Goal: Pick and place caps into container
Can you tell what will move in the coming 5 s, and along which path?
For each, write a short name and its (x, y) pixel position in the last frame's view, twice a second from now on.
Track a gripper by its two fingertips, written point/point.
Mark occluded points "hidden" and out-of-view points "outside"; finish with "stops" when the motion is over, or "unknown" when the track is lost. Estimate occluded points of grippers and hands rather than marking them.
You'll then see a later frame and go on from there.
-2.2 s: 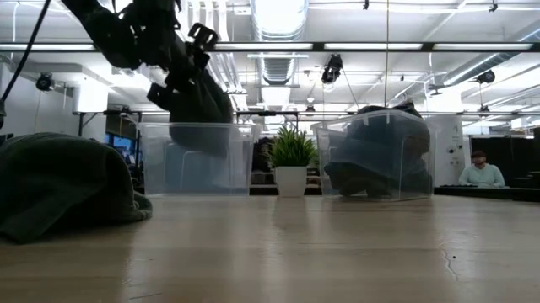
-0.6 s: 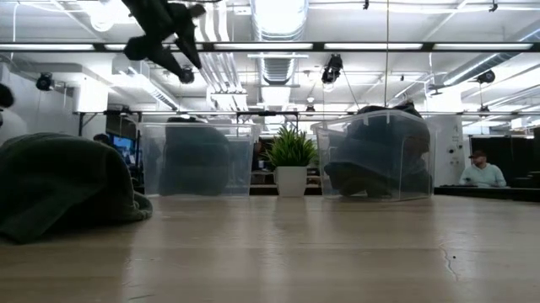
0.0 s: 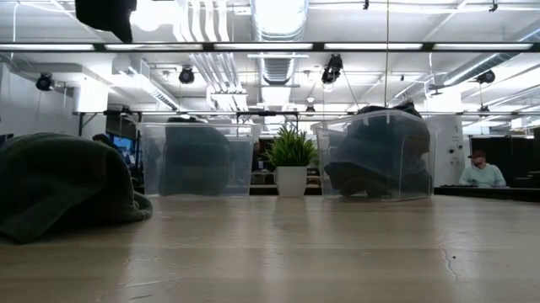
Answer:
dark green cap: (66, 185) (66, 185) (65, 182) (64, 179) (81, 149) (171, 54) (194, 33) (196, 56) (193, 69) (188, 78) (183, 88)
robot's left gripper: (129, 39)/(137, 14) (70, 72)/(38, 31) (86, 131)/(32, 104) (49, 173)/outside (33, 136)/(32, 136) (173, 15)/(173, 15) outside (193, 20)/(193, 20) (201, 45)/(201, 45) (190, 41)/(190, 41) (184, 60)/(184, 60)

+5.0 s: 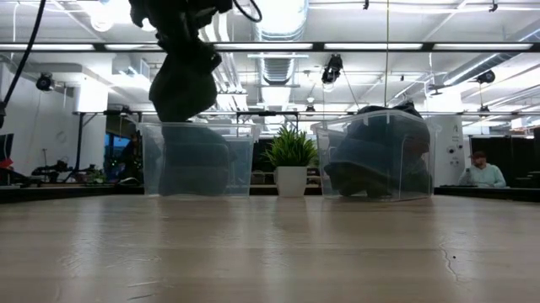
dark green cap: (183, 88) (187, 107) (191, 122) (198, 124) stops
robot's left gripper: (184, 60)/(184, 60) (184, 86)/(184, 86) (201, 107)/(201, 107) (208, 109)/(208, 109) (210, 118)/(221, 117) (216, 81)/(234, 72) (219, 24)/(225, 1) outside (199, 21)/(197, 9) (166, 15)/(166, 15) (141, 20)/(141, 20)
robot's right gripper: outside outside outside outside outside outside outside outside outside/(418, 13) (410, 7)/(415, 28) (409, 7)/(415, 27)

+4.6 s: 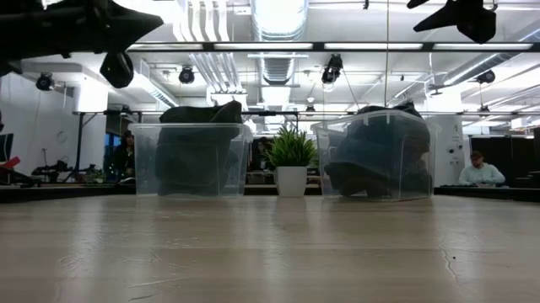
robot's left gripper: (160, 16)/(160, 16) (139, 21)/(139, 21) (138, 34)/(138, 34) (132, 35)/(132, 35) (133, 77)/(133, 77) (126, 82)/(126, 82) stops
robot's right gripper: (409, 7)/(415, 28) (409, 7)/(415, 27) (410, 6)/(417, 27) (416, 14)/(423, 34) (421, 8)/(428, 29) (435, 16)/(439, 34) outside/(447, 0) outside outside outside outside

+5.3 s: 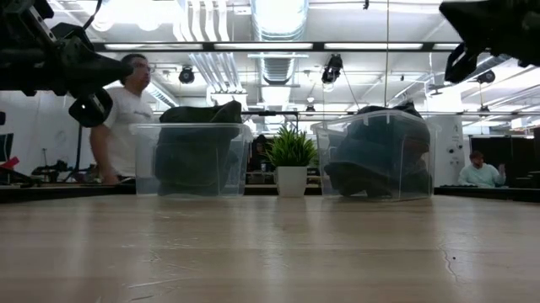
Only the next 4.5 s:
robot's right gripper: (442, 4)/(442, 4) (432, 58)/(432, 58) (432, 68)/(432, 69) stops

